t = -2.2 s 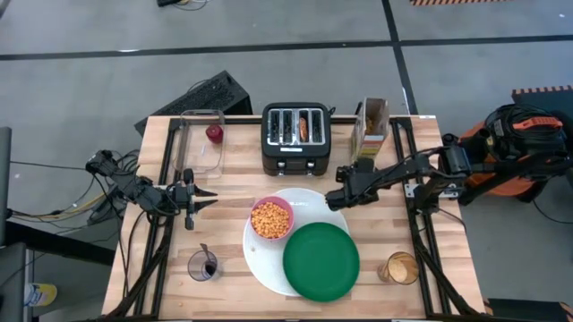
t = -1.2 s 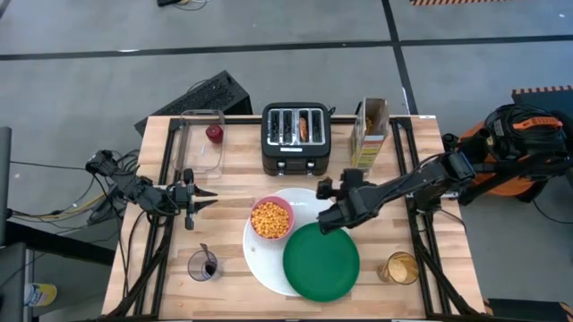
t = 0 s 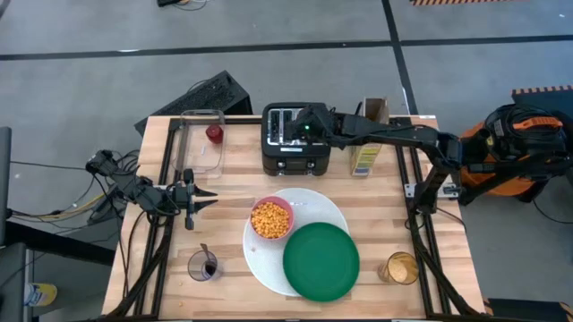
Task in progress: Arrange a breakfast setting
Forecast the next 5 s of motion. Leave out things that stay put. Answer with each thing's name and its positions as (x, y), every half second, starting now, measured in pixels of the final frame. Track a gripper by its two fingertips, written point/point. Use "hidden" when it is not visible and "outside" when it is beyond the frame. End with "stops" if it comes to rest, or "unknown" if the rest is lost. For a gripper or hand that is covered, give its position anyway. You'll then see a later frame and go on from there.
toasted bagel half: hidden hidden hidden hidden hidden hidden (297, 126) (306, 124) (305, 179) (304, 233) (305, 266)
robot's right gripper: (291, 127)/(307, 128) (294, 130)/(310, 129) (299, 124)/(314, 124) (296, 127)/(307, 127) (300, 128)/(306, 127) (303, 123)/(309, 123) (305, 117)/(310, 116) (308, 122)/(314, 121) (310, 175)/(315, 172) (304, 231)/(309, 227) (308, 268)/(313, 264)

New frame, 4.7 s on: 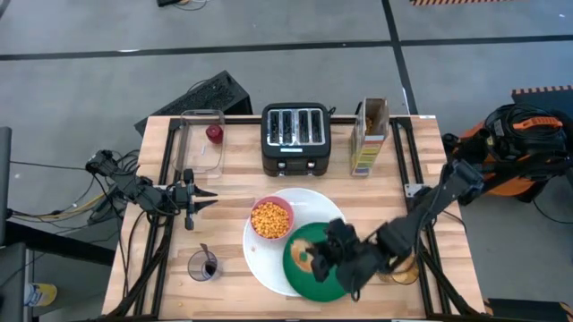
toasted bagel half: (304, 255) (305, 273) (309, 267) (305, 261) (305, 261) (305, 264) stops
robot's right gripper: (306, 250)/(310, 246) (307, 270)/(312, 266) (314, 263)/(318, 260) (312, 257)/(315, 256) (308, 258)/(314, 257) (309, 261)/(317, 261) (320, 249)/(330, 246) (322, 228)/(331, 217) (299, 226)/(304, 211) (287, 248)/(290, 233) (308, 240)/(308, 223)

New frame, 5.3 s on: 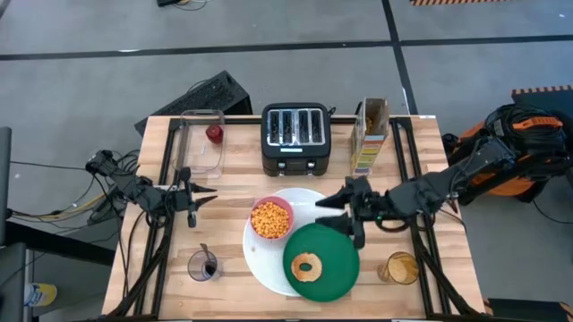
robot's left gripper: (217, 192)/(218, 196) (218, 198)/(218, 203) (211, 184)/(211, 188) (200, 163)/(200, 165) (194, 151)/(195, 152) (193, 150)/(192, 151) (188, 145)/(188, 145) (189, 146)/(188, 146) (190, 148)/(188, 149) (192, 157)/(187, 162) (198, 203)/(191, 212)
robot's right gripper: (315, 220)/(315, 204) (311, 195)/(313, 182) (309, 189)/(313, 178) (331, 190)/(329, 175) (355, 184)/(352, 169) (352, 194)/(349, 180) (352, 199)/(349, 186) stops

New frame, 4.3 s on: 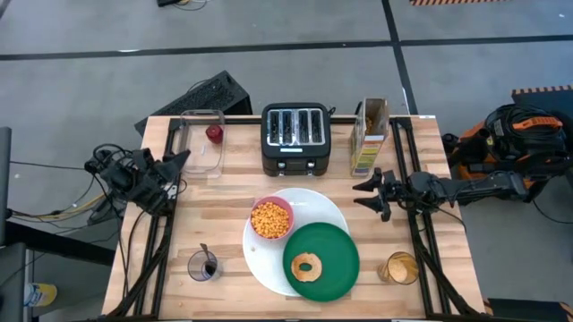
metal spoon: (208, 260) (208, 260) (208, 260) (208, 260) (208, 260) (208, 260) (207, 263) (207, 267) (208, 267) (205, 259) (209, 242)
clear bluish cup: (204, 266) (204, 266) (204, 266) (204, 266) (204, 266) (204, 266) (204, 267) (204, 272) (205, 275) stops
robot's left gripper: (190, 152)/(187, 155) (197, 181)/(192, 189) (205, 220)/(200, 229) (206, 233)/(201, 243) (210, 242)/(206, 253) (212, 244)/(209, 254) (210, 249)/(208, 253) (209, 251)/(209, 251) (210, 251)/(210, 251) (202, 238)/(202, 238) (205, 208)/(205, 208)

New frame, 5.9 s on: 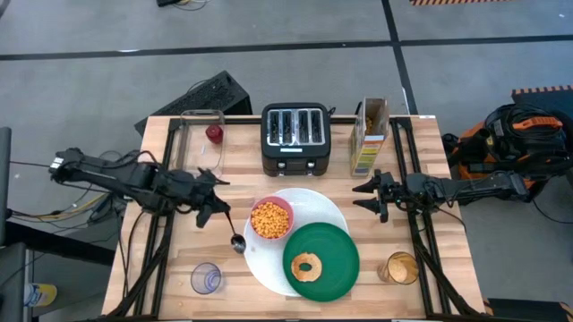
metal spoon: (234, 233) (235, 240) (236, 244) (236, 244) (235, 242) (234, 241) (234, 239) (232, 244) (235, 241) stops
robot's left gripper: (231, 208)/(231, 208) (235, 217)/(235, 217) (234, 220)/(234, 220) (234, 219)/(234, 219) (233, 217)/(233, 217) (234, 214)/(234, 214) (235, 212)/(235, 212) (238, 217)/(238, 217) (242, 215)/(242, 215) (244, 211)/(244, 211) (244, 211)/(244, 211)

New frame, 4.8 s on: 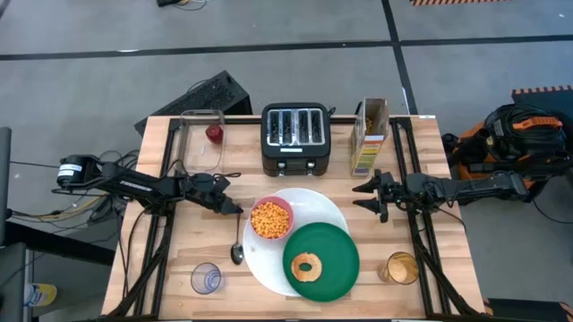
robot's left gripper: (245, 211)/(245, 211) (244, 211)/(244, 211) (244, 209)/(245, 210) (244, 209)/(245, 209) (247, 198)/(247, 199) (239, 168)/(239, 170) (219, 144)/(222, 145) (203, 138)/(215, 133) (196, 130)/(216, 122) (198, 131)/(218, 125) (201, 133)/(221, 128)

